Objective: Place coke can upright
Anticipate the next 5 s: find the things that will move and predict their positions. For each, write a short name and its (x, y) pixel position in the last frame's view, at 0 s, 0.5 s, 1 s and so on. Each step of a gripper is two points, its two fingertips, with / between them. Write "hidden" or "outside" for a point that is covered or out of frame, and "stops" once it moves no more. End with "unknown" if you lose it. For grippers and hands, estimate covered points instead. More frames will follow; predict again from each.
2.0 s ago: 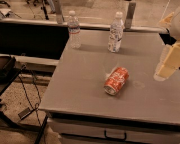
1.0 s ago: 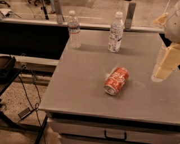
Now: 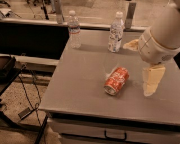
red coke can: (116, 81) (116, 81) (116, 81) (116, 81) (116, 81) (117, 82) (117, 81) (114, 77) (108, 77) (103, 76) (115, 80)
robot gripper: (123, 47)/(146, 95) (114, 55)/(142, 100) (105, 63)/(137, 105) (98, 71)/(131, 109) (97, 78)/(125, 108) (100, 86)/(116, 102) (102, 87)/(114, 100) (102, 79)/(111, 89) (103, 66)/(105, 69) (106, 58)/(108, 61) (106, 58)/(108, 60)

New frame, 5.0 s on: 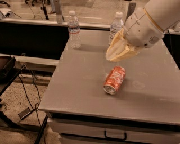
red coke can: (115, 80) (109, 78) (108, 77) (111, 79) (107, 77) (108, 77) (113, 80) (110, 78) (108, 77) (105, 73) (104, 66)
robot gripper: (106, 58)/(108, 60) (104, 55)/(109, 68) (100, 41)/(116, 83) (95, 47)/(125, 93) (98, 56)/(134, 94) (99, 62)/(138, 94) (94, 67)/(135, 94) (94, 78)/(119, 95) (93, 81)/(110, 93) (91, 74)/(105, 87) (90, 61)/(101, 77)

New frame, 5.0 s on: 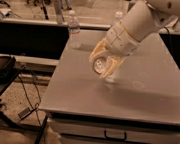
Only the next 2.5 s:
red coke can: (104, 66) (105, 64) (106, 67) (103, 69) (103, 73) (103, 76)
robot gripper: (90, 61)/(101, 77) (93, 54)/(99, 70) (96, 53)/(100, 68) (95, 54)/(96, 68) (95, 58)/(96, 74) (96, 62)/(96, 78)

